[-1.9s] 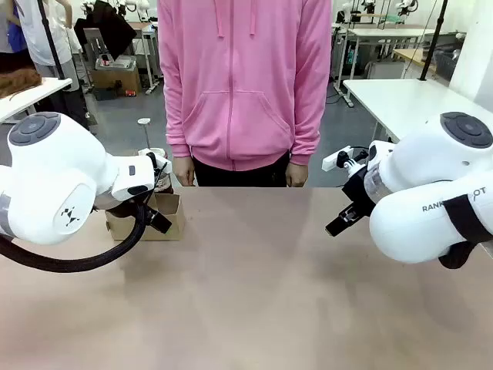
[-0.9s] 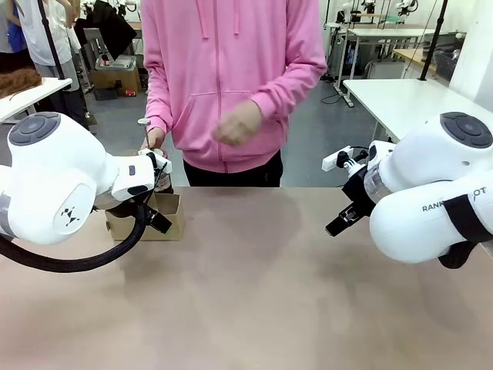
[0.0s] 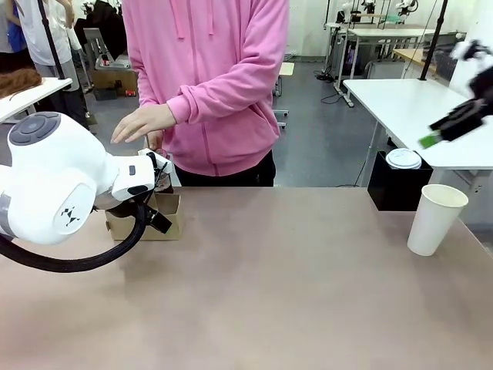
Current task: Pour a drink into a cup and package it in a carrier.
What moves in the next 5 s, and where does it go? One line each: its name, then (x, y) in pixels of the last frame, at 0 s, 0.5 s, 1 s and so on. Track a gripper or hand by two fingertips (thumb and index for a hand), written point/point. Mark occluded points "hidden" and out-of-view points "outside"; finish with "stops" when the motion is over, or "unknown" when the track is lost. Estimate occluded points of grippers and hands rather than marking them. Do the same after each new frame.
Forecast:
glass French press: (156, 171) (156, 171) (156, 171) (156, 171) (156, 171) (159, 171) (169, 161) (184, 144) (199, 127) (192, 131) (192, 129)
white paper cup: (434, 220) (434, 220) (434, 220) (434, 220) (434, 220) (434, 220) (432, 220) (428, 220) (425, 220) (422, 220) (417, 220)
hand on the left: (159, 150)/(152, 154) (159, 150)/(152, 154) (159, 151)/(152, 155) (159, 152)/(152, 156) (159, 152)/(152, 156) (164, 152)/(156, 156) (172, 139)/(164, 145) (181, 119)/(174, 127) (190, 98)/(183, 109) stops
hand on the right: (128, 140)/(111, 142) (132, 149)/(114, 152) (136, 151)/(119, 153) (140, 153)/(124, 153) (142, 154)/(126, 153) (146, 153)/(129, 151) (160, 139)/(142, 136) (180, 116)/(163, 114) (200, 93)/(183, 92) (193, 97)/(176, 95) (195, 97)/(178, 96)
robot's right gripper: (434, 132)/(424, 145) (469, 150)/(468, 165) (466, 156)/(465, 172) (486, 163)/(491, 178) outside (464, 203)/(469, 218) (446, 211)/(448, 226) (435, 215)/(438, 230) (421, 217)/(426, 233) (413, 216)/(419, 233) (407, 216)/(411, 229)

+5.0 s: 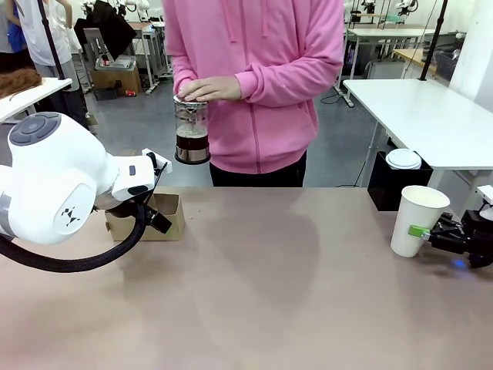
glass French press: (192, 129) (209, 126) (227, 122) (248, 118) (266, 124) (278, 131) (282, 133) (285, 133) (288, 129) (292, 126) (287, 133)
white paper cup: (417, 220) (407, 205) (381, 188) (331, 171) (314, 170) stops
hand on the left: (187, 98)/(180, 108) (205, 94)/(197, 106) (222, 90)/(215, 104) (238, 87)/(235, 102) (259, 92)/(256, 106) (278, 101)/(275, 112) (293, 102)/(289, 112) (300, 100)/(297, 110) (309, 97)/(306, 108) (318, 94)/(314, 106) (297, 104)/(292, 115)
hand on the right: (195, 97)/(178, 96) (217, 92)/(202, 89) (236, 84)/(227, 83) (252, 70)/(254, 76) (271, 79)/(282, 87) (286, 94)/(308, 104) (294, 102)/(318, 114) (300, 105)/(322, 119) (304, 106)/(324, 119) (307, 108)/(323, 118) (290, 105)/(314, 114)
robot's right gripper: (407, 216)/(411, 229) (406, 216)/(410, 229) (375, 177)/(374, 183) (324, 165)/(316, 170) (311, 168)/(301, 174) stops

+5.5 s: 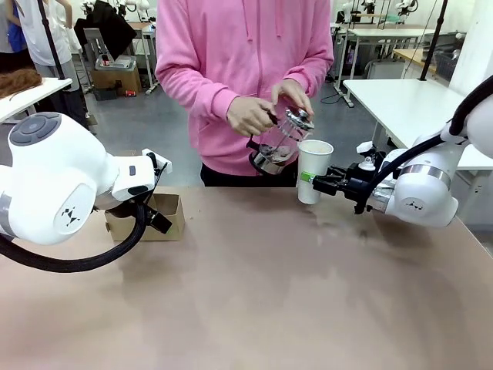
glass French press: (281, 141) (208, 155) (134, 170) (129, 171) stops
white plastic lid: (404, 158) (404, 158) (404, 158) (404, 158) (406, 152) (411, 142) (320, 141) (317, 147) stops
hand on the left: (276, 114)/(270, 125) (209, 130)/(201, 138) (142, 146)/(131, 151) (166, 169)/(162, 175) (209, 173)/(206, 180) (263, 166)/(260, 173) (297, 156)/(299, 202) (300, 156)/(305, 197) (300, 156)/(301, 200) (222, 151)/(216, 174) (145, 147)/(130, 149)
hand on the right: (274, 103)/(304, 109) (223, 117)/(236, 124) (171, 131)/(167, 138) (269, 139)/(272, 147) (343, 140)/(352, 148) (401, 135)/(415, 145) (319, 131)/(324, 151) (300, 140)/(306, 156) (294, 145)/(313, 155) outside outside

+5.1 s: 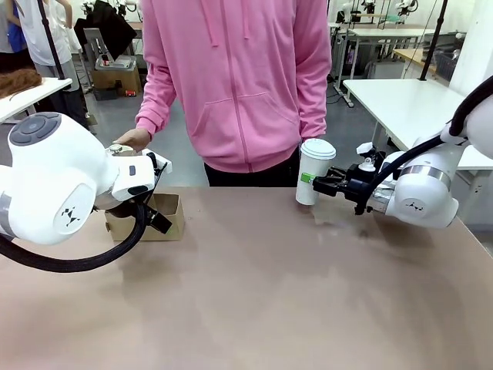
glass French press: (126, 171) (181, 159) (235, 146) (290, 133) (320, 105) (345, 85) hidden (389, 66) (398, 66) (409, 69) (426, 73)
white paper cup: (312, 173) (327, 149) (342, 124) (357, 99) stops
white plastic lid: (318, 149) (334, 117) (349, 86) (364, 55) stops
hand on the left: (129, 146)/(113, 144) (178, 138)/(167, 140) (227, 131)/(221, 136) (276, 123)/(274, 132) (310, 97)/(309, 105) (335, 77)/(333, 85) outside outside outside outside (419, 68)/(416, 76)
robot's left gripper: (169, 231)/(143, 214) (169, 231)/(143, 214) (169, 231)/(144, 214) (169, 231)/(144, 214) (169, 231)/(144, 214) (169, 231)/(144, 214) (153, 211)/(125, 195) (147, 176)/(112, 165) (157, 166)/(122, 159) (140, 168)/(139, 168) (142, 166)/(139, 166)
robot's right gripper: (311, 170)/(301, 176) (321, 138)/(311, 146) (348, 95)/(337, 101) (351, 95)/(342, 102) stops

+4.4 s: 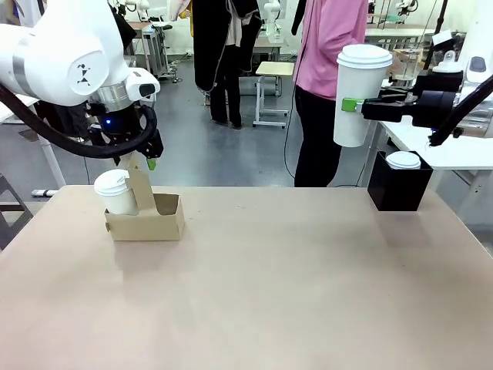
glass French press: (404, 68) (426, 73) hidden hidden hidden hidden hidden hidden hidden (441, 91) (441, 91)
white paper cup: (357, 100) (357, 100) (357, 100) (357, 100) (357, 100) (357, 100) (357, 100) (357, 100) (357, 100) (348, 130) (333, 163)
white plastic lid: (364, 56) (364, 56) (364, 56) (364, 56) (364, 56) (364, 56) (364, 56) (364, 56) (364, 56) (351, 89) (337, 126)
cardboard cup carrier: (145, 211) (145, 211) (146, 212) (148, 211) (162, 210) (201, 230) (241, 249) (249, 253) stops
white lidded cup: (122, 201) (122, 201) (123, 201) (124, 200) (137, 199) (178, 219) (218, 238) (226, 243) (230, 242) stops
hand on the left: outside (419, 68)/(416, 76) outside outside outside outside outside outside outside outside (230, 113)/(227, 117)
hand on the right: outside outside outside outside outside outside outside (307, 106)/(310, 111) outside (279, 111)/(282, 116) (293, 121)/(296, 126)
robot's left gripper: (144, 169)/(134, 167) (141, 166)/(140, 166) (139, 168)/(138, 168) (140, 168)/(139, 168) (155, 158)/(155, 158) (219, 183)/(218, 183) (249, 204)/(249, 204) (260, 215)/(259, 215) (278, 211)/(245, 210) (274, 187)/(229, 188) (195, 164)/(168, 152)
robot's right gripper: (352, 96)/(342, 103) (352, 96)/(342, 103) (352, 96)/(342, 103) (352, 96)/(342, 103) (352, 96)/(342, 103) (352, 96)/(342, 103) (352, 96)/(342, 103) (352, 96)/(342, 103) (352, 96)/(342, 103) (342, 124)/(337, 133) (321, 158)/(327, 170)

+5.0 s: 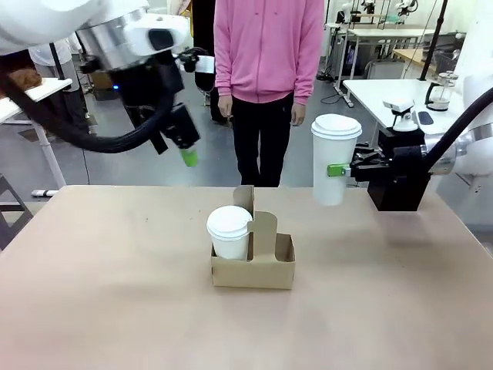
white paper cup: (333, 163) (334, 165) (301, 178) (283, 196) (284, 209) (283, 220) (282, 232) (280, 238) stops
white plastic lid: (337, 126) (337, 129) (305, 142) (285, 162) (287, 175) (286, 188) (283, 203) (280, 213) (277, 217) stops
hand on the left: (230, 113)/(227, 117) (227, 121)/(224, 125) (214, 134)/(211, 138) (208, 141)/(205, 145) (216, 148)/(212, 152) (223, 159)/(218, 162) (210, 180)/(205, 184) (200, 184)/(196, 190) (210, 186)/(205, 191) (222, 185)/(217, 190) (228, 184)/(223, 190)
hand on the right: (293, 121)/(296, 126) (297, 125)/(300, 129) (284, 129)/(286, 133) (286, 138)/(285, 142) (298, 155)/(295, 159) (312, 163)/(309, 167) (300, 173)/(298, 177) (297, 174)/(295, 180) (304, 180)/(302, 186) (320, 183)/(321, 188) (328, 184)/(332, 190)
robot's left gripper: (195, 164)/(168, 152) (186, 172)/(162, 157) (175, 182)/(159, 167) (161, 190)/(157, 169) (139, 214)/(139, 193) (127, 220)/(127, 199) stops
robot's right gripper: (321, 158)/(327, 170) (321, 161)/(327, 173) (290, 171)/(301, 185) (267, 192)/(282, 206) (268, 203)/(285, 218) (268, 213)/(284, 230) (266, 227)/(282, 244) (263, 232)/(281, 252) (272, 222)/(290, 244) (316, 190)/(330, 211) (395, 192)/(398, 202)

